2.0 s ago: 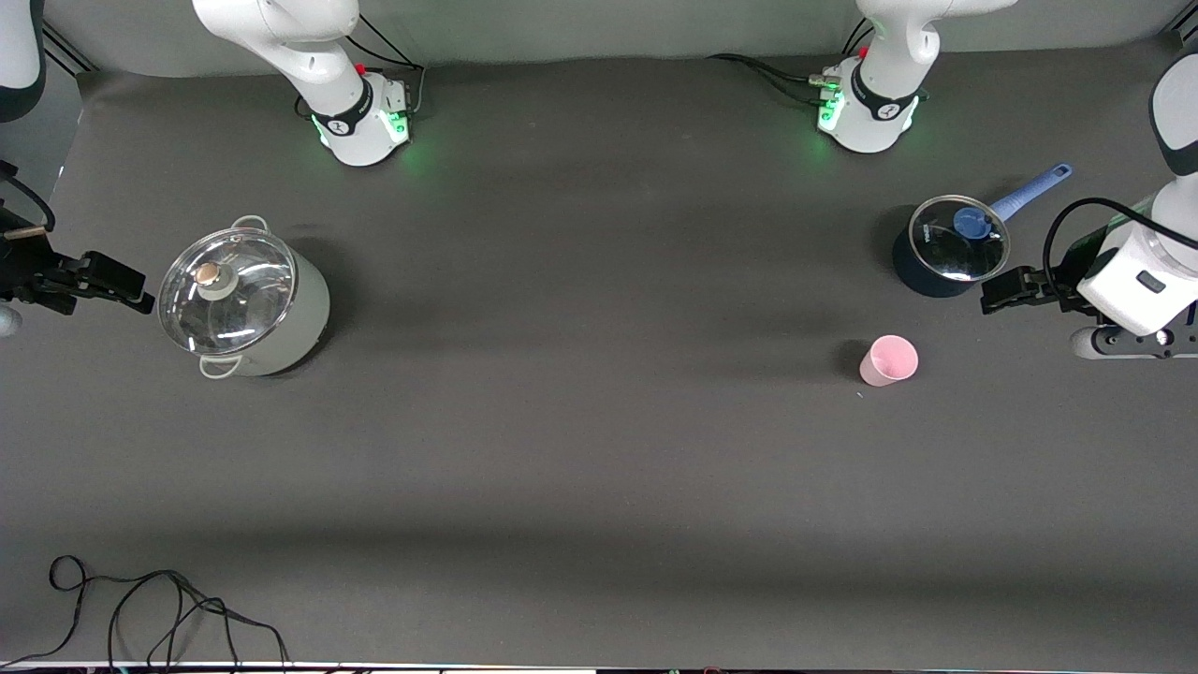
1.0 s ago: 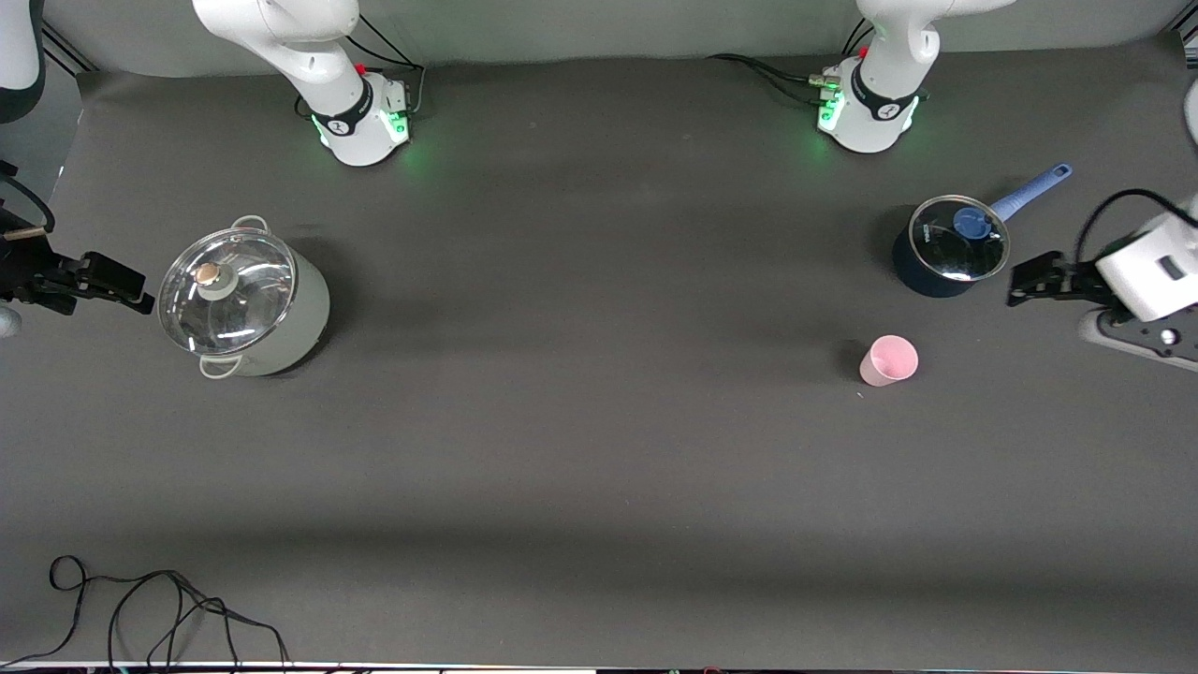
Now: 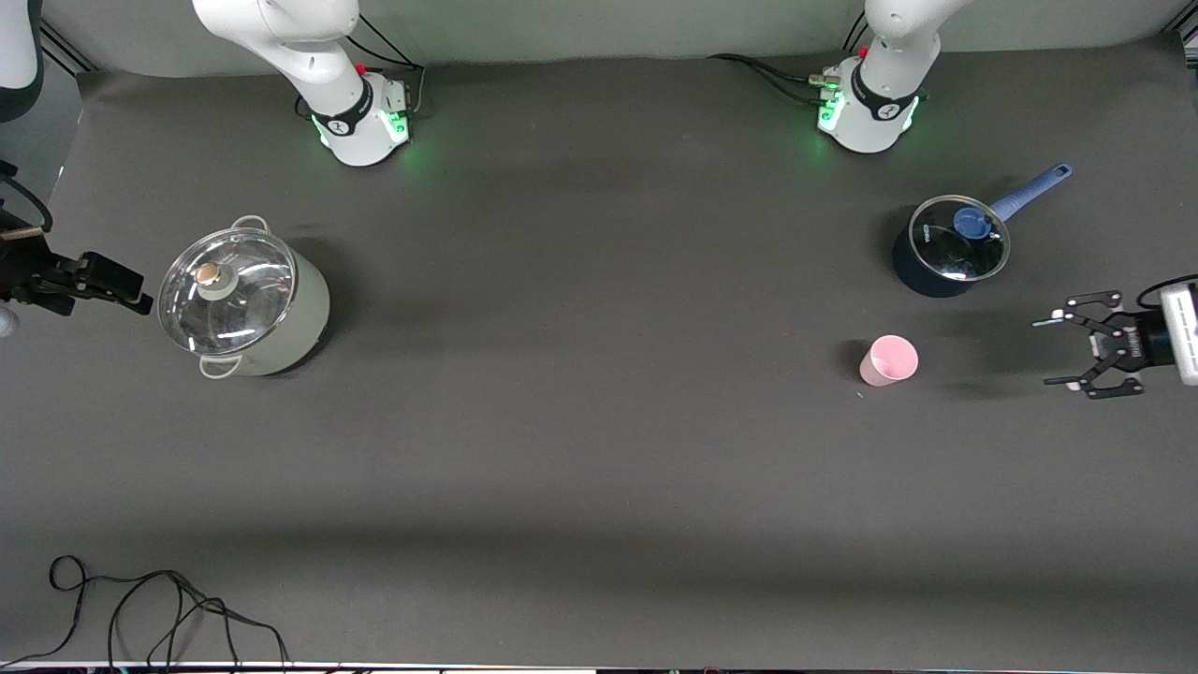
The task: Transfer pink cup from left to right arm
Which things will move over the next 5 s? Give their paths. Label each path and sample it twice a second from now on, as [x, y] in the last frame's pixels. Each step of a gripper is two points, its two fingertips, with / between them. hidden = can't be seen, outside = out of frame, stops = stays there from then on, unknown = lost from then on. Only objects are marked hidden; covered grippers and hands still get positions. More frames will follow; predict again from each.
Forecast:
pink cup: [889, 361] [889, 361] [889, 361] [886, 363] [884, 367] [879, 376] [860, 396] [806, 444] [703, 470] [587, 419] [520, 353]
robot's left gripper: [1034, 327]/[1045, 380] [969, 333]/[977, 384] [918, 339]/[927, 386] [894, 346]/[904, 393] [874, 350]/[884, 397] [860, 362]/[867, 396] [844, 379]/[850, 414] [779, 435]/[789, 475] [686, 470]/[705, 516] [568, 418]/[594, 464] [471, 341]/[498, 386]
robot's right gripper: [74, 308]/[146, 307] [67, 301]/[140, 301] [73, 293]/[146, 293] [42, 266]/[113, 271] [24, 266]/[96, 272] [15, 266]/[90, 271] [44, 291]/[120, 292] [64, 294]/[140, 293] [70, 295]/[145, 293] [96, 292]/[170, 295] [129, 281]/[189, 301]

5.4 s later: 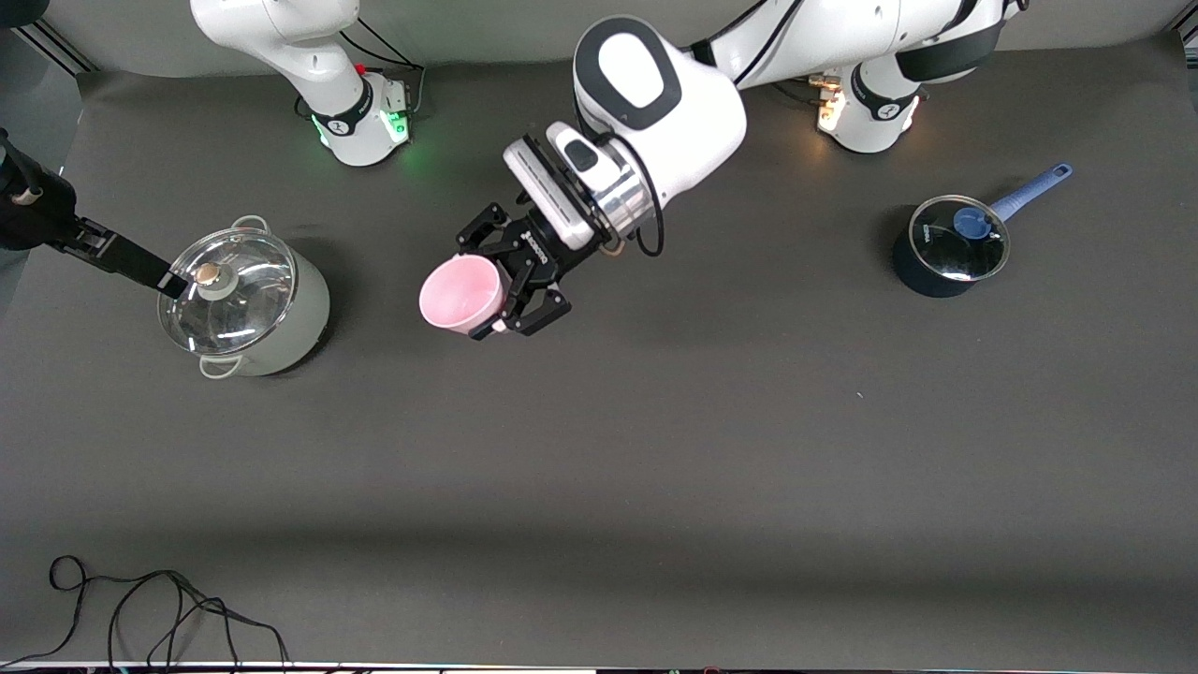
pink cup: [462, 294] [462, 292] [462, 291] [463, 293] [465, 299] [466, 301] [465, 300] [465, 301] [456, 316] [409, 359] [240, 419]
robot's left gripper: [439, 291]/[468, 337] [436, 285]/[467, 331] [437, 286]/[468, 332] [439, 289]/[470, 335] [446, 301]/[476, 346] [444, 300]/[474, 344] [442, 297]/[471, 341] [444, 300]/[474, 344] [445, 296]/[482, 349] [457, 304]/[501, 364] [525, 377]/[564, 441]
robot's right gripper: [126, 265]/[181, 290] [197, 239]/[243, 277] [324, 204]/[373, 243] [380, 232]/[429, 275] [413, 251]/[459, 289] [427, 264]/[454, 287] [443, 282]/[449, 287] [447, 287]/[448, 288] [442, 291]/[443, 292] [396, 336]/[397, 337] [208, 406]/[209, 408]

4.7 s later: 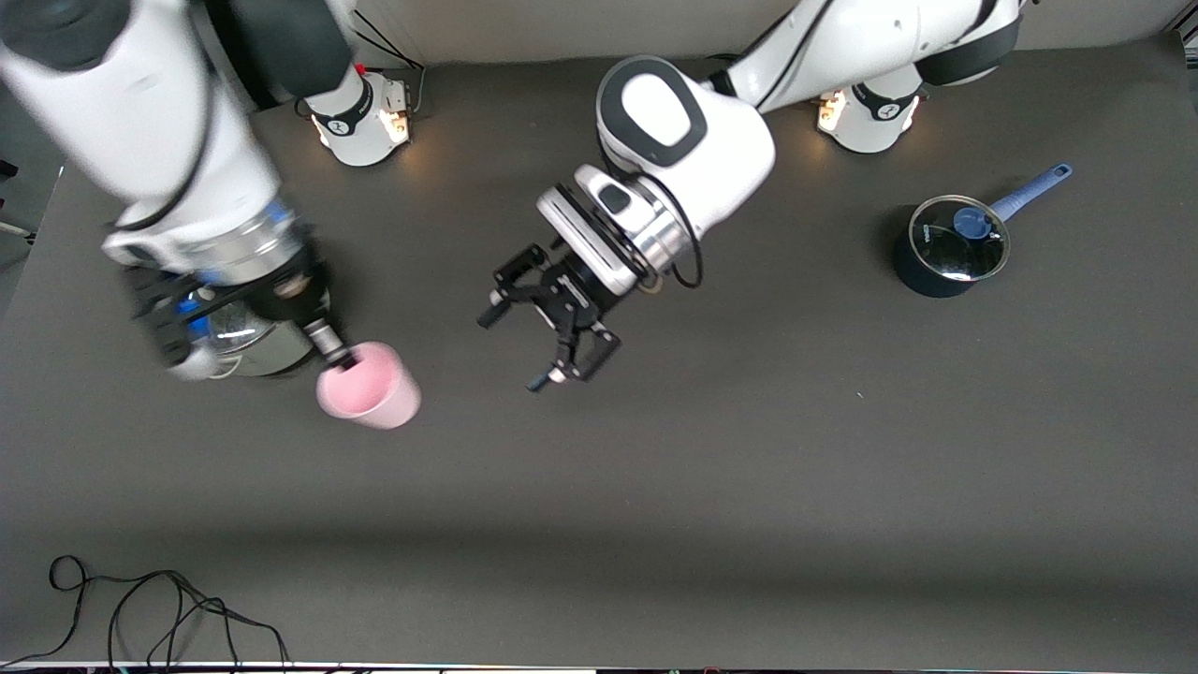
pink cup: [369, 386] [182, 431] [121, 412] [210, 463] [257, 472] stops
robot's left gripper: [481, 330]/[527, 390] [559, 404]/[591, 471] [685, 415]/[691, 485] [831, 326]/[830, 403] [951, 264]/[990, 336] [1018, 276]/[1092, 327] [996, 278]/[1074, 318] [951, 280]/[1032, 307] [967, 295]/[1048, 313] [958, 315]/[1040, 332] [953, 312]/[1032, 327]
robot's right gripper: [346, 363]/[347, 365] [149, 412]/[151, 414] [88, 410]/[90, 410] [183, 462]/[184, 462] [230, 470]/[231, 470] [230, 473]/[235, 473] [195, 449]/[235, 453] [129, 395]/[186, 398] [70, 333]/[135, 335] [99, 295]/[165, 297] [91, 295]/[160, 296]

